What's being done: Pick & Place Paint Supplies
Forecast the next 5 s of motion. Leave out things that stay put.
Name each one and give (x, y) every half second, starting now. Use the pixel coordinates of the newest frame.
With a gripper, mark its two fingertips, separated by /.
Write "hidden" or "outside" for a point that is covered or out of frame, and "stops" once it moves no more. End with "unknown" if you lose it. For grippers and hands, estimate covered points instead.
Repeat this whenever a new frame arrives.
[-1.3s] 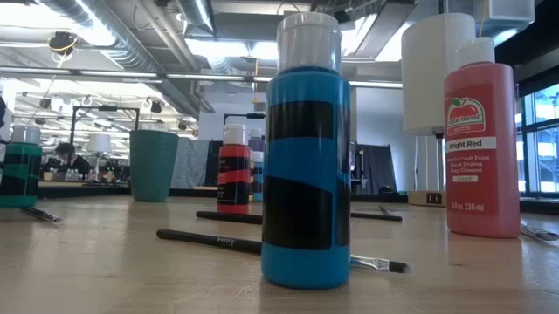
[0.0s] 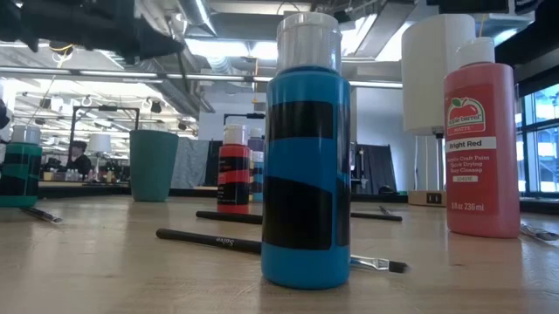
thin black paintbrush: (180, 61) (169, 76) (158, 92) (149, 104) (149, 104) (149, 106) hidden hidden hidden hidden hidden
robot's left gripper: (184, 48)/(185, 47) (165, 67)/(165, 67) (157, 87)/(158, 87) (156, 93)/(157, 93) (156, 93)/(157, 93) (156, 97)/(157, 96) (155, 99)/(156, 98) (154, 99)/(156, 98) (160, 75)/(161, 74) (163, 64)/(164, 62) (165, 56)/(163, 50)
robot's right gripper: (428, 1)/(441, 9) (426, 16)/(439, 21) (424, 22)/(437, 27) (420, 25)/(435, 30) (419, 26)/(434, 31) (419, 27)/(435, 32) (419, 28)/(434, 33) (413, 39)/(431, 43) stops

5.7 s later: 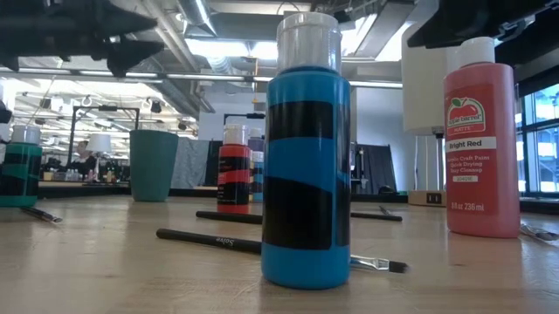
robot's left gripper: (165, 47)/(159, 26) (163, 11)/outside (202, 5)/outside (236, 47)/(228, 31) (267, 99)/(261, 91) (283, 118)/(275, 108) (283, 126)/(275, 118) (287, 145)/(279, 140) (289, 146)/(281, 142) stops

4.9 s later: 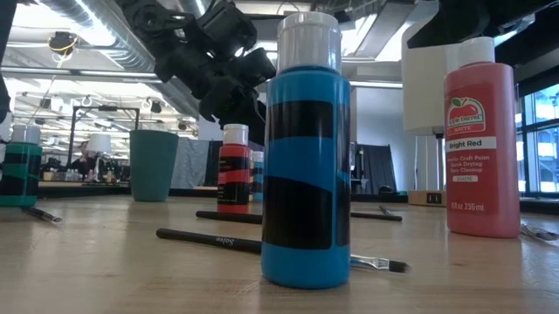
robot's left gripper: (287, 147)/(281, 146) (288, 147)/(282, 145) (287, 147)/(282, 146) (287, 152)/(282, 152) (291, 153)/(287, 154) (290, 153)/(287, 154) (290, 153)/(289, 153) (289, 112)/(289, 110) (268, 103)/(274, 100) (275, 119)/(281, 117) (273, 124)/(278, 122)

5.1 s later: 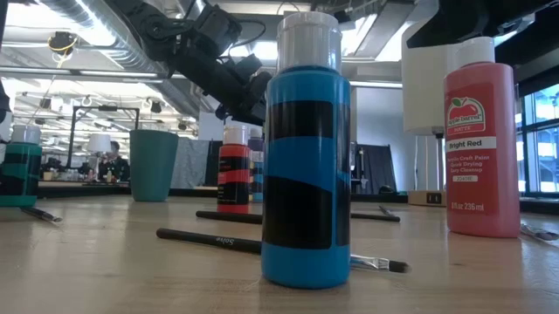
yellow paint bottle: hidden (272, 144) (270, 153) (269, 160) (269, 160) (271, 160) hidden hidden hidden hidden hidden
robot's left gripper: (273, 124)/(278, 122) (272, 126)/(277, 124) (272, 141)/(277, 140) (272, 145)/(277, 144) (271, 146)/(276, 145) (274, 143)/(279, 142) (284, 151)/(289, 150) (287, 154)/(292, 153) stops

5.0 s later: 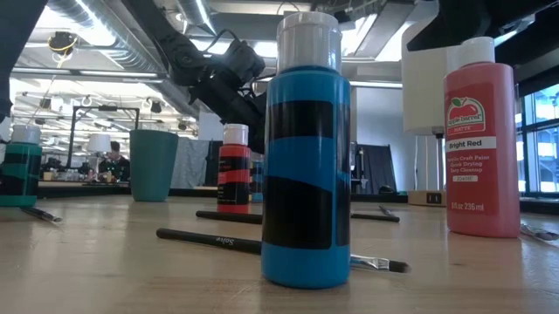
robot's left gripper: (286, 158)/(291, 157) (285, 158)/(291, 157) (286, 160)/(291, 159) (286, 160)/(291, 159) (285, 160)/(291, 159) (286, 160)/(291, 159) (287, 160)/(292, 160) (287, 161)/(292, 160) (286, 161)/(293, 160) (288, 158)/(296, 157) (292, 147)/(300, 145)

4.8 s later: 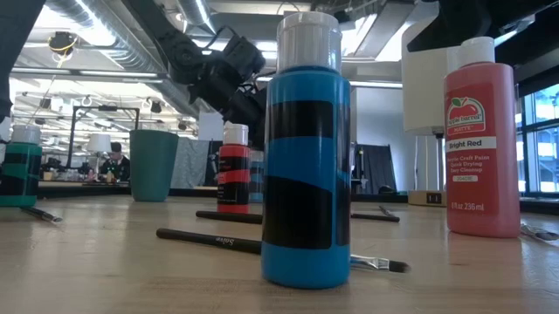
robot's left gripper: (291, 153)/(299, 151) (291, 117)/(298, 113) (286, 69)/(286, 64) (282, 74)/(273, 70) (292, 116)/(283, 113) (301, 149)/(288, 150) (300, 183)/(287, 185) (301, 185)/(288, 186) (304, 166)/(294, 166) (266, 116)/(256, 115) (194, 98)/(179, 93)

